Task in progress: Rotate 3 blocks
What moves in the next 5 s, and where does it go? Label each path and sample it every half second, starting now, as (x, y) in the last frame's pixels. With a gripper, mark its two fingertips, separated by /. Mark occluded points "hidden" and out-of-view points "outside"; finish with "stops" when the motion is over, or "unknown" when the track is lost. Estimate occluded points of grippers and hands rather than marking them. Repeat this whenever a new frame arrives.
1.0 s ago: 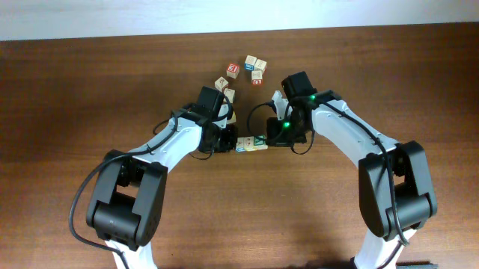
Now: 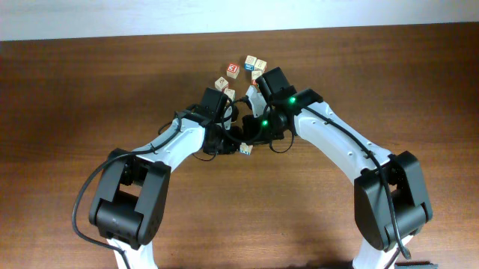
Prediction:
robot's left gripper: (240, 148)/(240, 148) (235, 136)/(235, 136) (210, 112)/(210, 112) (204, 101)/(204, 101) (178, 76)/(202, 75) (159, 69)/(200, 68) stops
robot's right gripper: (242, 141)/(242, 141) (242, 141)/(242, 141) (242, 141)/(242, 141) (242, 135)/(242, 135) (270, 99)/(298, 94) (347, 90)/(401, 83) (391, 125)/(453, 114) (414, 104)/outside (351, 149)/(396, 143) (334, 165)/(372, 159) (333, 166)/(372, 160)

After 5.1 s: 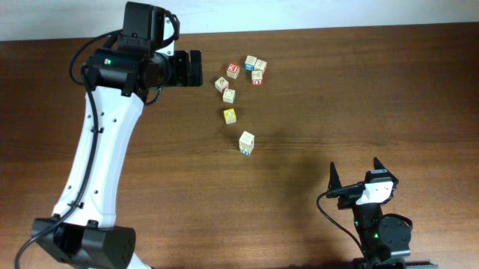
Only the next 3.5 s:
robot's left gripper: (158, 69)/(199, 68) (154, 68)/(196, 68) (115, 99)/(160, 96) (110, 160)/(152, 155) (114, 173)/(156, 169) stops

